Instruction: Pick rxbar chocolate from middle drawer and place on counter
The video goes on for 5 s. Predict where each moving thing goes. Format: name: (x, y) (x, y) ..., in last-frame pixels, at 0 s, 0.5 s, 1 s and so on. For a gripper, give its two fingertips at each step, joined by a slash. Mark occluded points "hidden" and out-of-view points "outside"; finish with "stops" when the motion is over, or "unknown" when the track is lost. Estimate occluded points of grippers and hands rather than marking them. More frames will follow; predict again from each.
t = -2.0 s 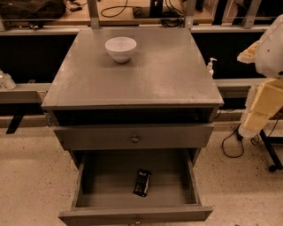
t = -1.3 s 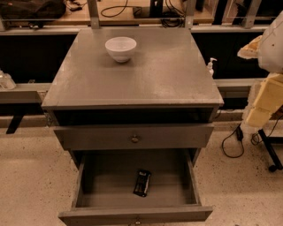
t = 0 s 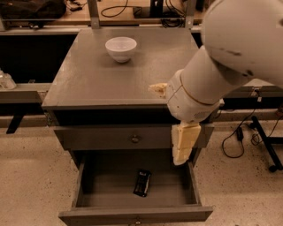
robot gripper with yellow fingers: (149, 88)/(178, 163) (136, 105)/(180, 162) (132, 111)/(183, 158) (130, 117)/(184, 156) (134, 133)/(191, 159) (139, 148)/(199, 162) (132, 165)/(190, 174) (119, 172)/(171, 180) (115, 173)/(165, 181) (119, 172)/(166, 182) (126, 171)/(169, 184)

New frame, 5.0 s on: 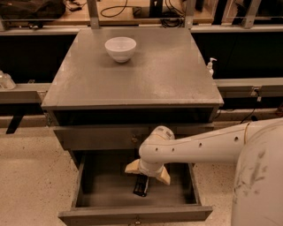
black rxbar chocolate bar: (142, 183) (142, 183) (142, 183) (142, 183) (144, 183) (144, 184) (143, 183) (147, 190) (151, 197) (152, 201) (147, 201)
robot gripper with yellow fingers: (126, 171)/(169, 184) (126, 172)/(167, 185) (125, 174)/(164, 186) (125, 178)/(160, 187) (133, 182)/(154, 187) (137, 185)/(150, 187) (136, 185)/(149, 187) (140, 192)/(150, 192) (144, 200)/(151, 197) (145, 205)/(150, 200) (140, 205)/(144, 200)

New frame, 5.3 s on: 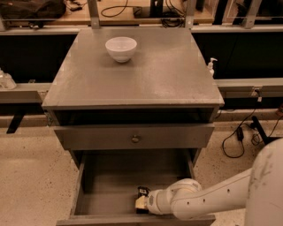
black rxbar chocolate bar: (143, 200) (140, 199) (138, 199) (138, 197) (139, 192) (143, 170) (141, 152) (138, 149) (131, 135) (126, 113) (132, 86)
robot gripper with yellow fingers: (136, 204)/(141, 200) (133, 202)/(138, 197) (132, 202)/(137, 196) (132, 200)/(137, 195) (134, 194)/(138, 189) (139, 174)/(142, 170) (137, 157)/(140, 152) (135, 155)/(138, 150) (128, 143)/(132, 134) (124, 122)/(129, 110) (130, 95)/(135, 83)

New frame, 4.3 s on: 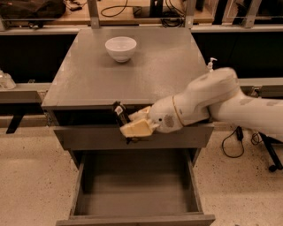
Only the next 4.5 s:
black rxbar chocolate bar: (125, 122) (130, 95) (135, 67) (155, 57) (168, 56) (171, 59) (174, 62) (174, 68) (169, 79) (166, 87)
robot gripper with yellow fingers: (122, 131)/(127, 119) (128, 104)/(133, 92) (134, 77)/(139, 64) (152, 67)/(158, 56) (163, 65)/(170, 57) (166, 66)/(173, 59) (168, 68)/(176, 60) (167, 69)/(181, 59) (159, 72)/(190, 53) (153, 73)/(195, 49)

